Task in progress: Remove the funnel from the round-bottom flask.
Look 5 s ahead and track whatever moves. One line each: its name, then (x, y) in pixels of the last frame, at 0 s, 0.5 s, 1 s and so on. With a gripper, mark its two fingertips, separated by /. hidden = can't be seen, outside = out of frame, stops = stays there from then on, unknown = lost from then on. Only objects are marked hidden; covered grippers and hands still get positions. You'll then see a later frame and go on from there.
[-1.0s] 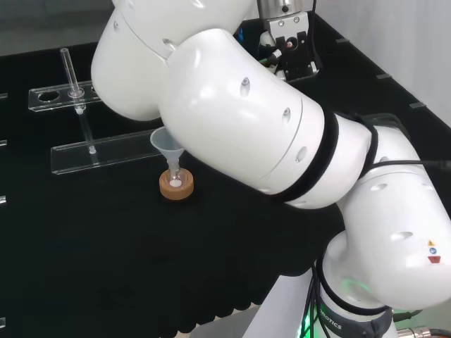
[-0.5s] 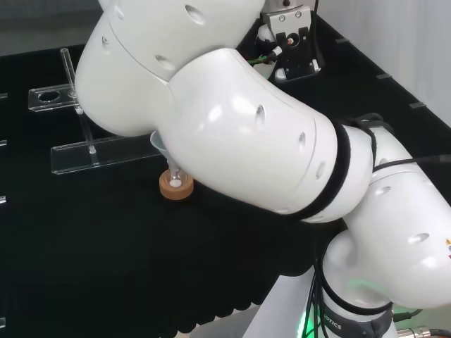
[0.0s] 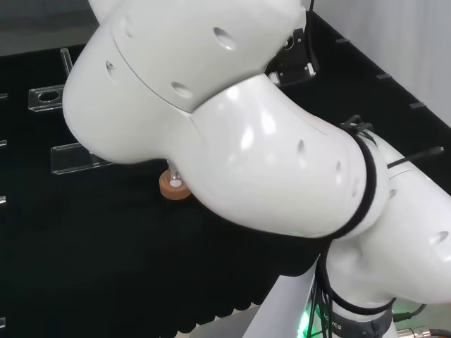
black robot gripper: (265, 107)/(299, 100) (250, 109)/(284, 103) (228, 109)/(261, 103) (204, 109)/(236, 103) (181, 110)/(212, 102) (165, 113)/(194, 103) (148, 116)/(176, 104) (139, 122)/(166, 108) (136, 126)/(163, 112) (136, 130)/(162, 114) (138, 132)/(163, 117)

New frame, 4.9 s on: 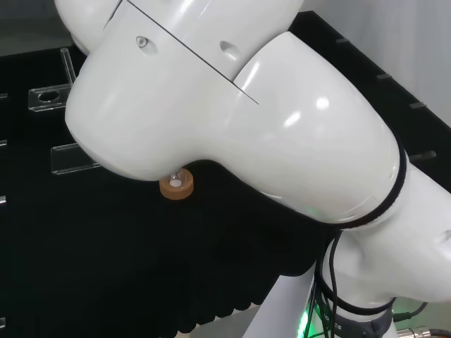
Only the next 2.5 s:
black robot gripper: (137, 132)/(163, 116) (139, 134)/(164, 119) (142, 139)/(168, 123) (146, 142)/(172, 126) (150, 145)/(175, 129) (152, 146)/(178, 131)

